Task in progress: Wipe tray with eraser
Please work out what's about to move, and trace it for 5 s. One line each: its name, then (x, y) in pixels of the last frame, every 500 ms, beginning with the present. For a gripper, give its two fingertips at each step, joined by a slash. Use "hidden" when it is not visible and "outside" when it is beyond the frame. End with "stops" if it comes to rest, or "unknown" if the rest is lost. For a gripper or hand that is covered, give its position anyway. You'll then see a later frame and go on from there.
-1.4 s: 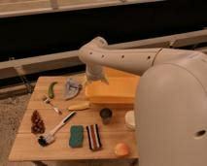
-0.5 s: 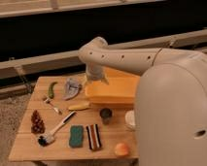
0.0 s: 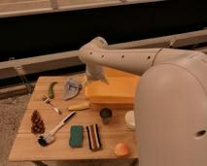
green sponge eraser: (76, 136) (76, 136) (76, 136) (76, 136) (76, 136) (76, 136) (76, 136) (76, 136) (76, 136) (74, 135) (73, 134)
robot's right gripper: (85, 88)/(106, 83) (85, 88)/(106, 83) (85, 88)/(106, 83) (85, 88)/(106, 83) (80, 95)/(101, 90) (64, 113)/(85, 107) (59, 123)/(81, 118) (59, 131)/(82, 127) (63, 134)/(86, 130) (68, 134)/(83, 131) (71, 131)/(75, 130)

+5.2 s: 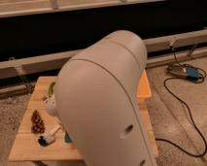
green sponge eraser: (72, 133) (79, 115) (87, 98) hidden hidden hidden hidden hidden hidden hidden hidden
robot's right gripper: (71, 128)/(73, 127) (77, 112)/(78, 112) (87, 93)/(89, 93) (95, 80)/(96, 80) (100, 72)/(101, 72) (98, 79)/(99, 78) (99, 81)/(100, 81) (99, 85)/(100, 85) (98, 86)/(99, 86) (98, 86)/(99, 86) (99, 89)/(100, 88)

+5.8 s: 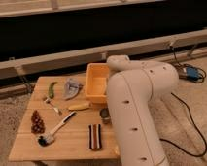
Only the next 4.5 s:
green sponge eraser: (112, 91) (118, 91) (122, 91) hidden hidden (108, 90) (110, 90) (118, 90) hidden (110, 85)
robot's right gripper: (109, 93)/(110, 93) (116, 91)/(117, 91) (114, 90)/(115, 89) (111, 89)/(112, 89) (105, 90)/(106, 90) (105, 90)/(106, 89) (108, 90)/(108, 89) (116, 89)/(117, 89) (118, 85)/(119, 84) (107, 83)/(108, 82)

